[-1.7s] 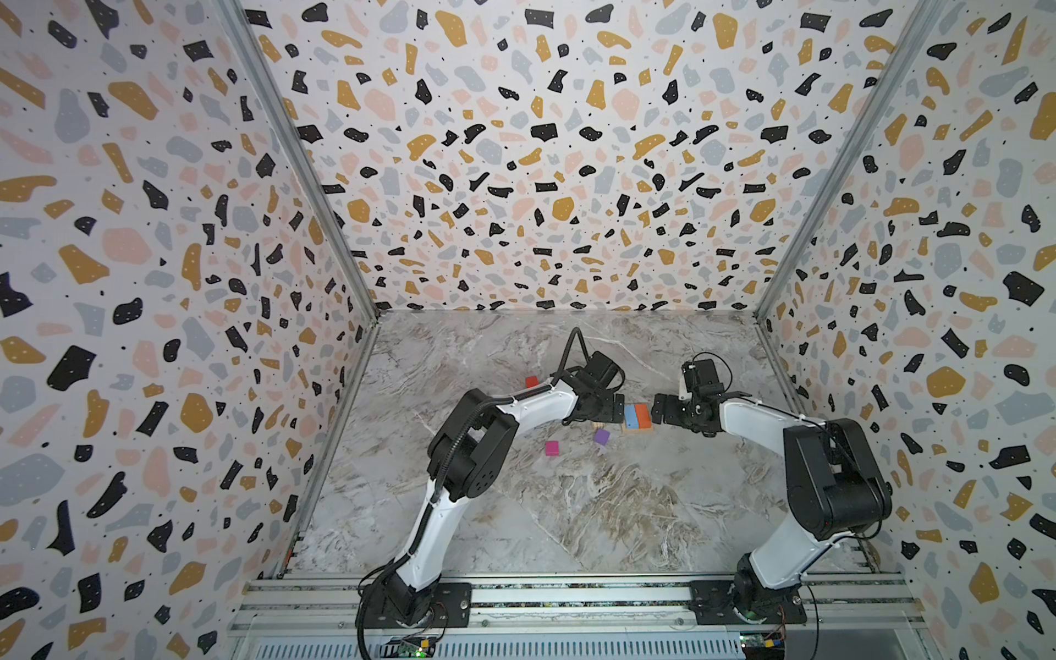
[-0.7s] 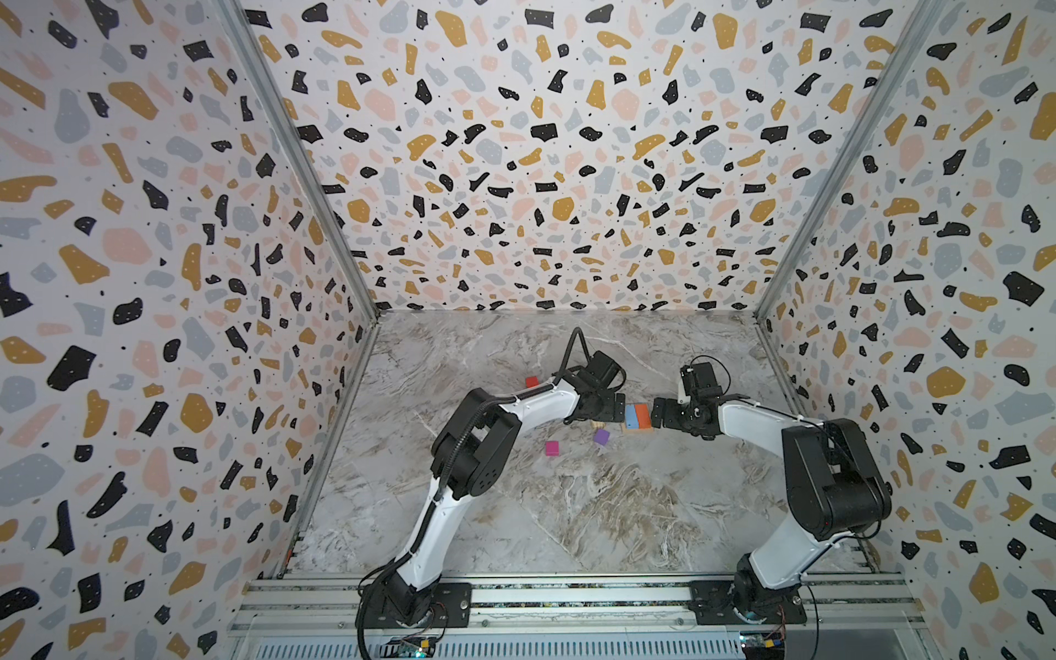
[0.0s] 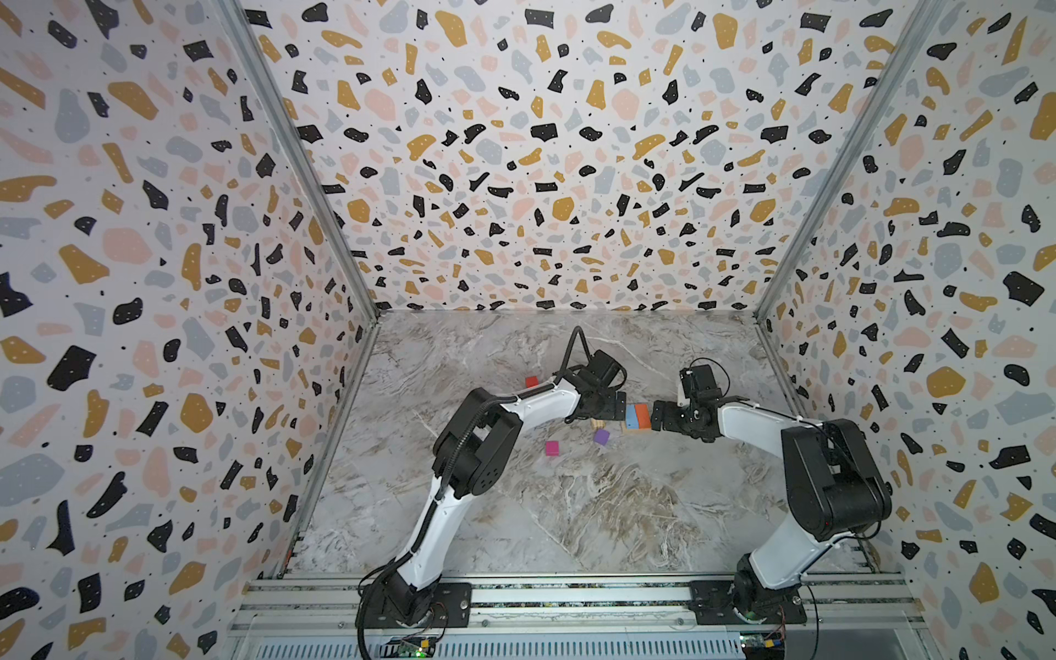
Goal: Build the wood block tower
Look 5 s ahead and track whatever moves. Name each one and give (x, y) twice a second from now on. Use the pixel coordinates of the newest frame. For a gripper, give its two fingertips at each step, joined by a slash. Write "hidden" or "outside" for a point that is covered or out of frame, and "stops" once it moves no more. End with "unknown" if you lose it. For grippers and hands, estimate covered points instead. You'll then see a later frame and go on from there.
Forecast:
red rectangular block: (533, 388) (533, 388) (533, 388) (533, 388) hidden (533, 388) hidden hidden hidden (549, 416) (549, 416)
robot's left gripper: (586, 410)/(623, 411) (586, 410)/(624, 411) (581, 406)/(618, 407) (549, 382)/(588, 381) (494, 393)/(534, 388) (463, 418)/(501, 409) (464, 410)/(501, 400) stops
robot's right gripper: (652, 419)/(687, 426) (651, 419)/(687, 425) (657, 415)/(694, 421) (634, 401)/(670, 400) (587, 397)/(620, 389) (543, 402)/(568, 394) (527, 397)/(549, 389) (523, 393)/(536, 389) (534, 403)/(544, 397) (550, 424)/(558, 416) (548, 424)/(557, 416)

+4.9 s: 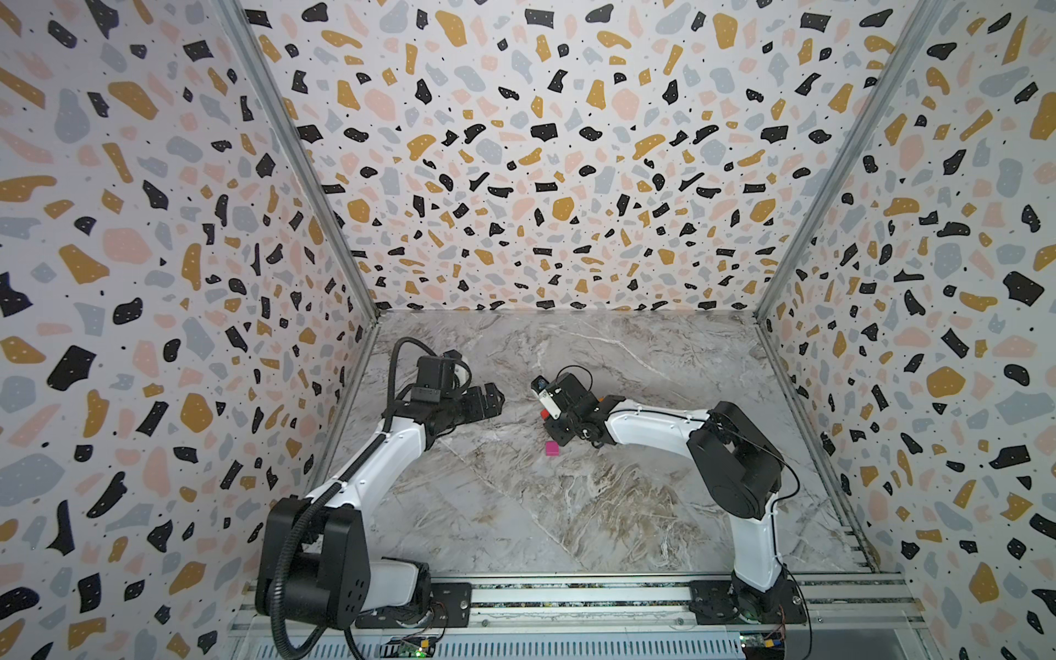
robot's right gripper: (549, 425)/(557, 417) (549, 427)/(558, 419) (548, 432)/(564, 418) (549, 435)/(573, 418) (565, 419)/(590, 406) (554, 411)/(587, 398) (539, 410)/(573, 404) stops

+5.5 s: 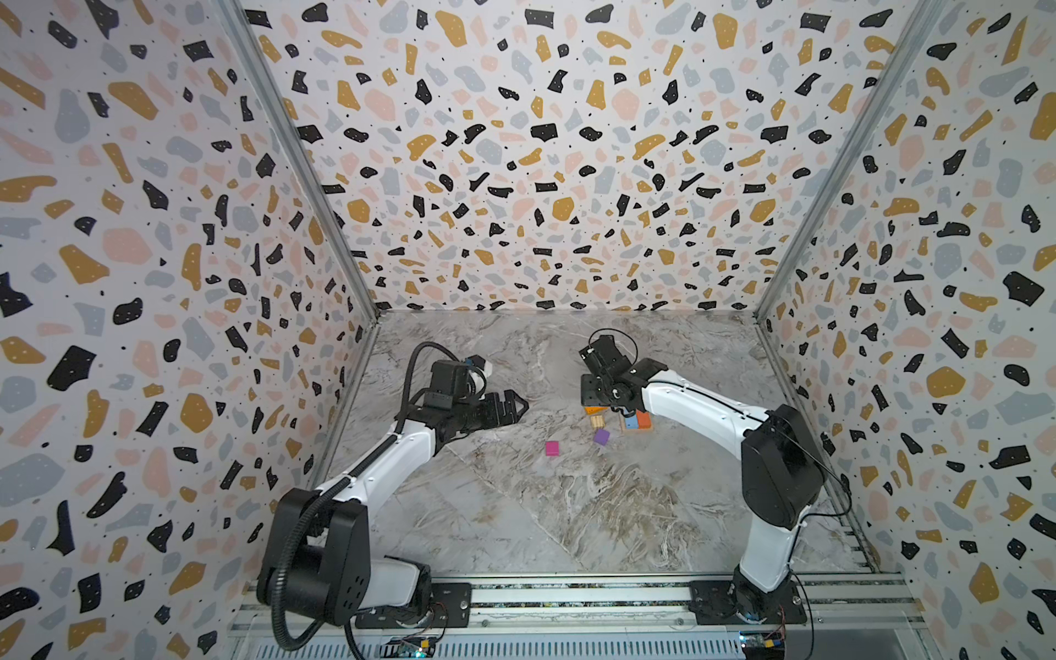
robot's right gripper: (586, 391)/(611, 391) (618, 403)/(643, 403) (623, 406)/(648, 406) stops

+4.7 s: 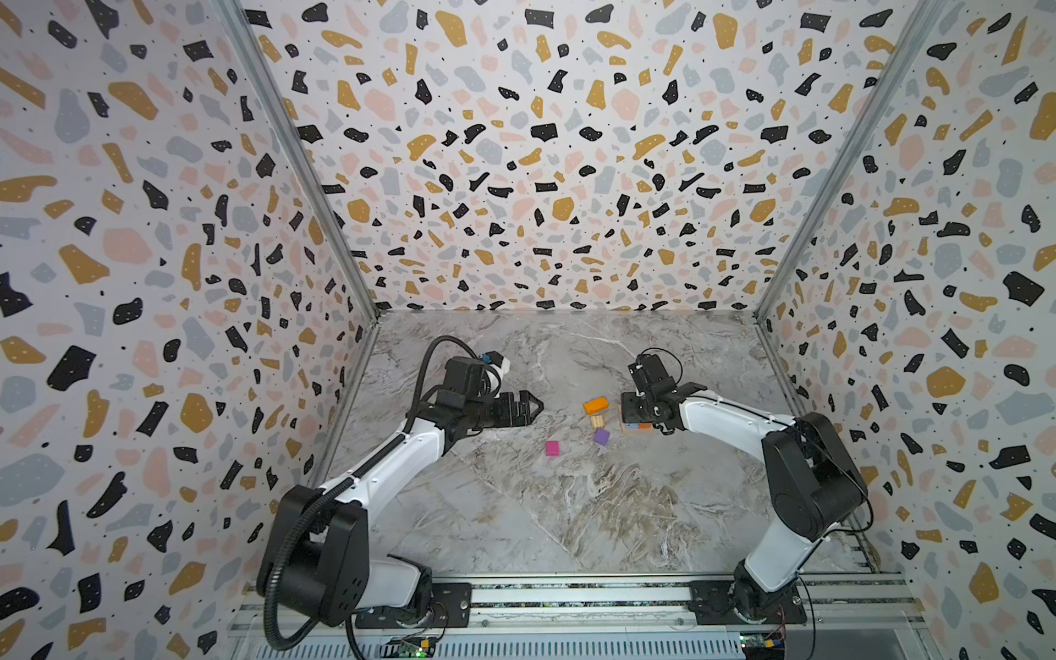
robot's right gripper: (625, 408)/(649, 408) (622, 411)/(652, 410) (618, 405)/(653, 403) (594, 393)/(629, 379) (577, 402)/(607, 388) (580, 405)/(608, 394) (581, 413)/(607, 403) (580, 412)/(600, 405) (572, 400)/(593, 392) (596, 421)/(620, 414) (628, 471)/(653, 466)

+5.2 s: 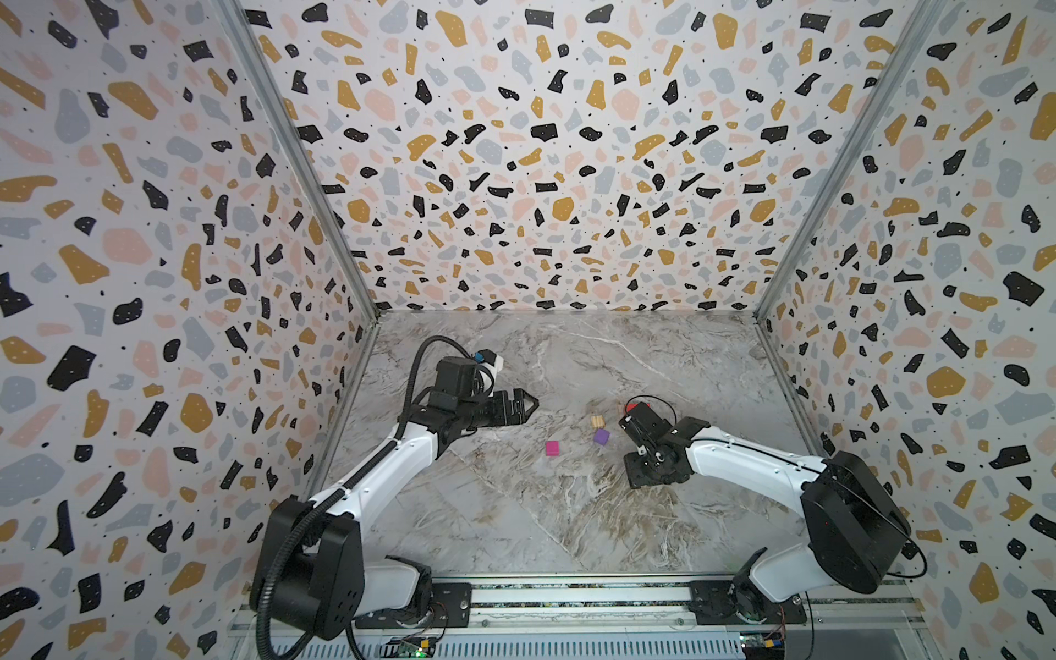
robot's right gripper: (631, 478)/(655, 475) (628, 482)/(653, 479) (625, 483)/(655, 479) (625, 481)/(653, 477) (627, 479)/(652, 476) (627, 451)/(652, 448) (637, 420)/(663, 418) (631, 411)/(656, 409) stops

